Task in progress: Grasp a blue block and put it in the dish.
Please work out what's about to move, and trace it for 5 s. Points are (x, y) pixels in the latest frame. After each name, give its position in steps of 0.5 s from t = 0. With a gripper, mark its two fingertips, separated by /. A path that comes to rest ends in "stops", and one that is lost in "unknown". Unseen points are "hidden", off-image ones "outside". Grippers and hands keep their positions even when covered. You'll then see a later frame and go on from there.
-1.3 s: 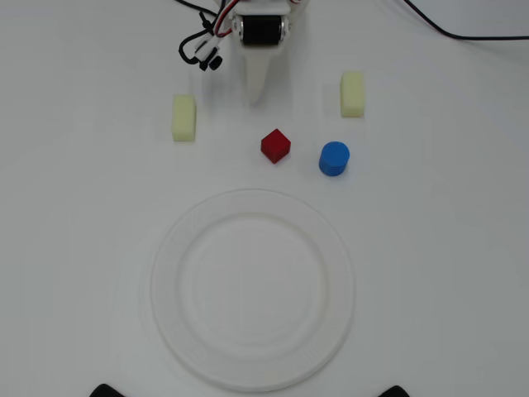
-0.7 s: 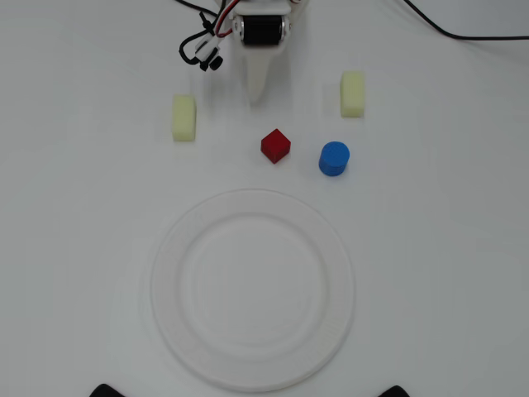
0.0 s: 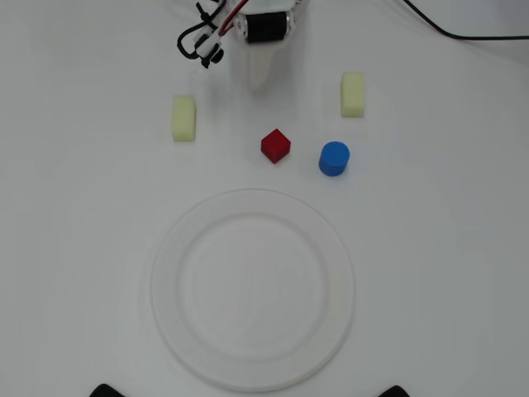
blue cylinder block: (334, 158) (329, 159) (325, 160) (321, 161) (315, 162) (309, 163) (304, 164) (299, 164) (295, 165) (288, 162) (275, 177)
red cube: (275, 146) (275, 146) (275, 146) (275, 146) (275, 146) (275, 146) (275, 146) (273, 146) (270, 146) (263, 144) (257, 143)
white robot gripper: (256, 89)/(258, 86) (284, 114)/(279, 107) (311, 138)/(300, 128) (339, 162)/(321, 149) (332, 169)/(314, 152) (326, 176)/(308, 155) (320, 182)/(303, 157) (316, 176)/(298, 156) (311, 176)/(294, 156) (304, 176)/(287, 154) (290, 194)/(274, 170)

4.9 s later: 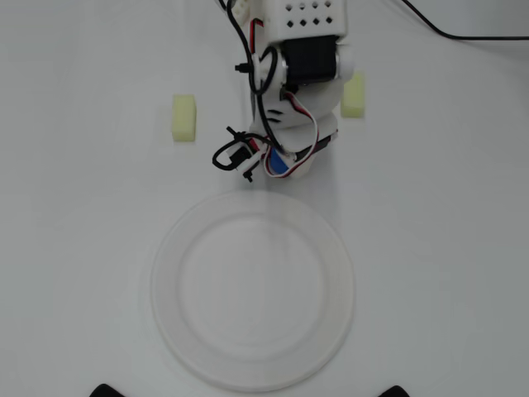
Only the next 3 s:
blue cylinder block: (283, 160) (245, 248) (236, 279) (241, 273) stops
white robot gripper: (298, 175)/(281, 152) (259, 268)/(247, 241) (250, 308)/(238, 273) (261, 331)/(244, 264) (278, 183)/(262, 128) (277, 129)/(267, 96) (270, 111)/(267, 98)

